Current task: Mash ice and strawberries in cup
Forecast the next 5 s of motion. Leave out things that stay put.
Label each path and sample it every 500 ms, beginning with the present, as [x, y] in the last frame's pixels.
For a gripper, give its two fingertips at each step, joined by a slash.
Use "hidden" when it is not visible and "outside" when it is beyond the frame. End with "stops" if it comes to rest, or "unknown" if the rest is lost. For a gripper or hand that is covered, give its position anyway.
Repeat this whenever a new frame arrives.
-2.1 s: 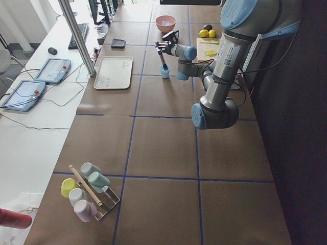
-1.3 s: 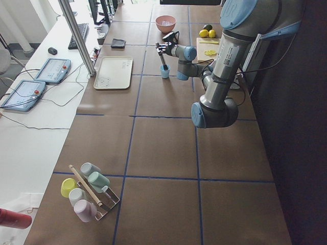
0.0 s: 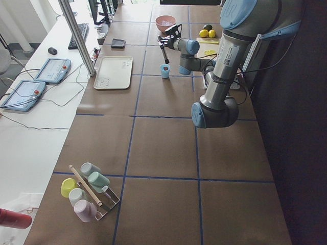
metal muddler with black tip: [163, 50] [162, 58] [160, 66] [164, 88] [167, 120] [161, 139] [156, 156] [156, 159] [156, 162] [157, 163] [157, 164]
robot's left gripper: [158, 40]/[161, 38] [156, 39]/[159, 37] [150, 59]/[152, 56] [153, 97]/[154, 93] [156, 130]/[156, 127] [147, 148]/[148, 144] [144, 160]/[144, 156] [143, 165]/[144, 161] [144, 166]/[145, 162] stops

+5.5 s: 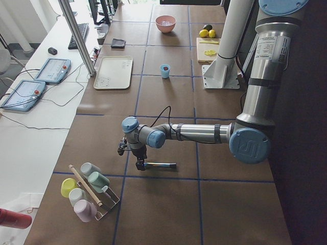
robot's left gripper: [144, 170]/[146, 160] [144, 150]/[147, 137] [145, 139]/[150, 125] [143, 160]/[147, 142] [144, 167]/[147, 148] [147, 162]/[151, 144] [151, 162]/[154, 144] [151, 160]/[154, 142] [152, 162]/[155, 144] [156, 170]/[160, 152] [156, 171]/[160, 153]
robot's right gripper: [163, 4]/outside [164, 5]/[164, 0] [165, 4]/outside [166, 2]/outside outside outside outside outside outside stops

